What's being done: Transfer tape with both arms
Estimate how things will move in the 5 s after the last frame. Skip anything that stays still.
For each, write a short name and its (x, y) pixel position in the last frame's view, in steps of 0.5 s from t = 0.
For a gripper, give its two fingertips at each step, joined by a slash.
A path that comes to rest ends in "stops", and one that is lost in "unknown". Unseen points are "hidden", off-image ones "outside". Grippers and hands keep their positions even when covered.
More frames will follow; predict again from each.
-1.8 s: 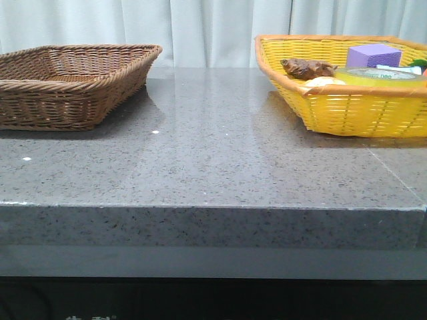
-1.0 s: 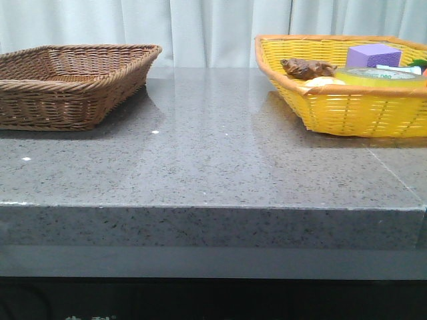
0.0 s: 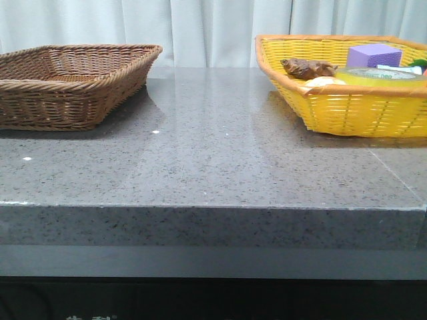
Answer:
yellow tape roll: (380, 91) (380, 91) (380, 91) (380, 91) (380, 91) (380, 91) (377, 90) (379, 38) (308, 21) (199, 119) (176, 140)
robot's right gripper: outside outside outside outside (417, 57)/outside (398, 85)/outside (411, 90)/outside outside outside (203, 108)/(221, 107) (200, 121)/(221, 120)

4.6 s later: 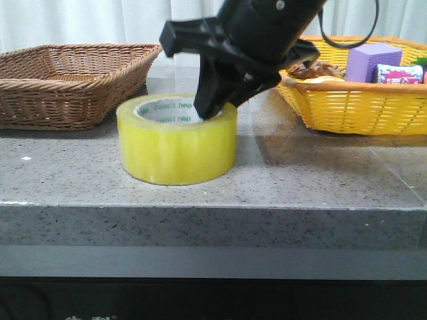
yellow tape roll: (177, 139) (175, 141) (175, 141) (175, 141) (175, 141) (175, 141) (175, 141) (175, 141) (176, 140) (177, 139) (166, 25)
robot's left gripper: outside outside outside outside outside outside outside (104, 117)/(152, 112) (132, 155)/(172, 152) (148, 146)/(163, 145) (147, 18)/(162, 15)
robot's right gripper: (203, 121)/(220, 120) (196, 118)/(222, 117) outside outside outside outside outside outside outside outside outside

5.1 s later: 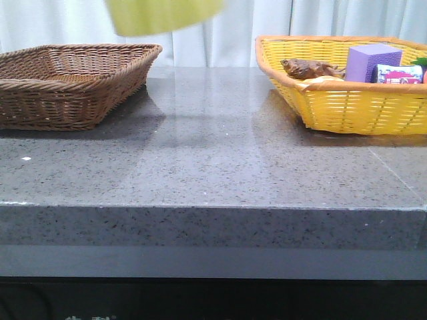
yellow tape roll: (163, 3) (61, 30) (39, 58) (38, 71) (38, 84) stops
robot's left gripper: outside outside/(4, 8) (14, 69)/(30, 69) outside/(30, 23) outside outside outside outside outside outside outside

